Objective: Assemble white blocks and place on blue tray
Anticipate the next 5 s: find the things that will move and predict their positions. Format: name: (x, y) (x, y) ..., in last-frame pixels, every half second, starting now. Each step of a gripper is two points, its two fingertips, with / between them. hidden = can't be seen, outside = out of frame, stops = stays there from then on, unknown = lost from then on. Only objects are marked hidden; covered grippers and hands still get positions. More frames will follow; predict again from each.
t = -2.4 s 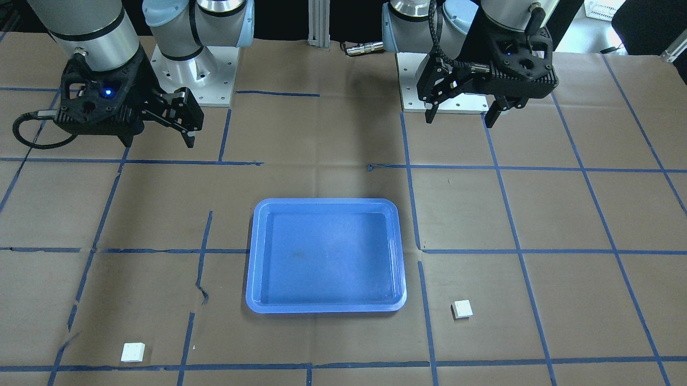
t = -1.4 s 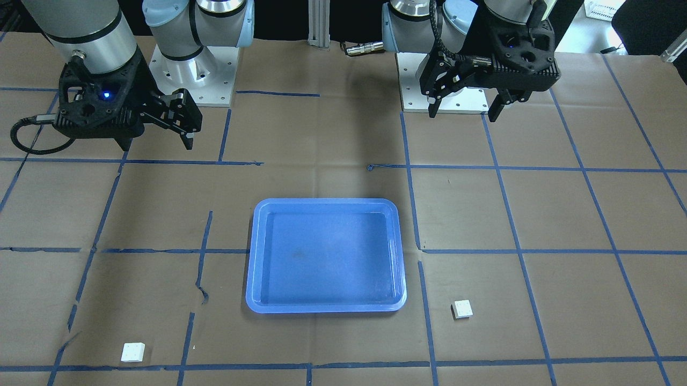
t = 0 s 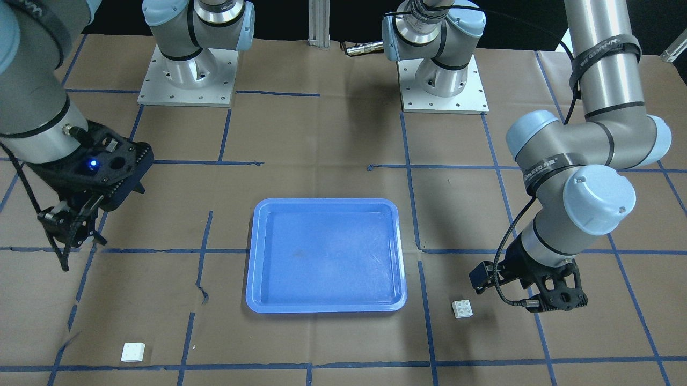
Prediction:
white block: (133, 352) (133, 352) (133, 352) (133, 352) (133, 352) (133, 352) (133, 351) (132, 345) (129, 335) (126, 326) (164, 298)
white block: (462, 309) (462, 309) (462, 309) (460, 308) (443, 299) (393, 272) (355, 253) (342, 247) stops
robot's left gripper: (520, 283)/(478, 288) (492, 308)/(453, 310) (482, 311)/(448, 312) (470, 312)/(455, 311) (422, 292)/(408, 285) (368, 268)/(361, 255) (346, 258)/(345, 244) (336, 248)/(336, 235) (334, 255)/(333, 242) (339, 255)/(337, 221) (356, 201)/(351, 161)
robot's right gripper: (139, 195)/(103, 241) (94, 248)/(69, 305) (89, 289)/(71, 344) (112, 318)/(97, 370) (132, 326)/(122, 374) (137, 325)/(129, 371) (139, 336)/(134, 363) (136, 342)/(133, 360) (126, 338)/(121, 357) (133, 309)/(129, 329) (167, 275)/(162, 293)

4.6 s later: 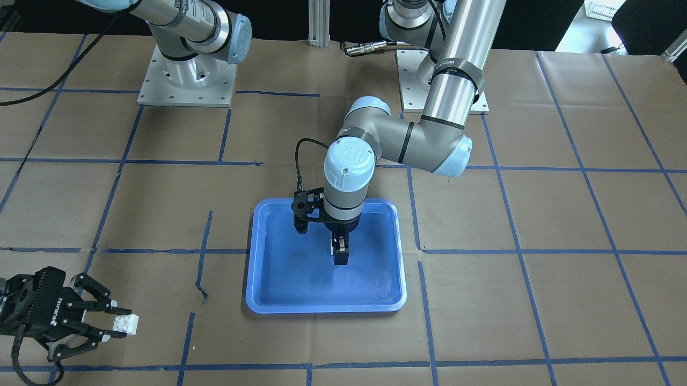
white block: (126, 324) (173, 292) (218, 268) (258, 259) (299, 251) (317, 248) (321, 247) stops
robot's left gripper: (341, 248)/(339, 212) (364, 188)/(357, 147) (425, 137)/(391, 104) (486, 122)/(433, 108) (499, 112)/(445, 109) stops
robot's right gripper: (138, 302)/(133, 321) (177, 271)/(172, 289) (240, 256)/(236, 273) (301, 241)/(298, 256) (320, 240)/(318, 254) (322, 242)/(320, 255) (323, 241)/(321, 254) (327, 238)/(326, 251) stops

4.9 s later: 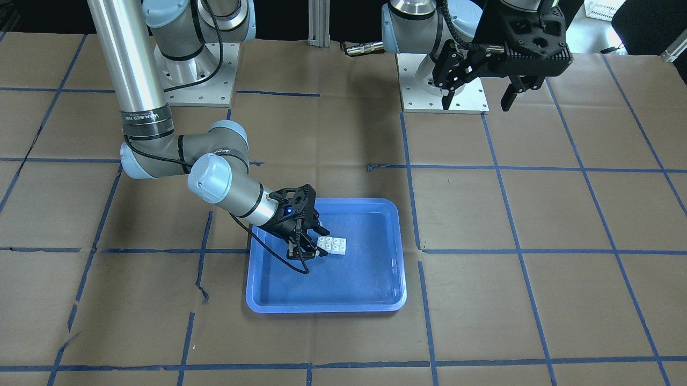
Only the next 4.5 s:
robot's right gripper: (328, 235)/(326, 254) (326, 228)/(323, 262) (324, 238)/(317, 275) (304, 234)/(288, 272) (267, 229)/(234, 260) (230, 219)/(186, 237) (198, 194)/(146, 205) (176, 158)/(119, 160) (189, 134)/(133, 134) (190, 134)/(134, 135)

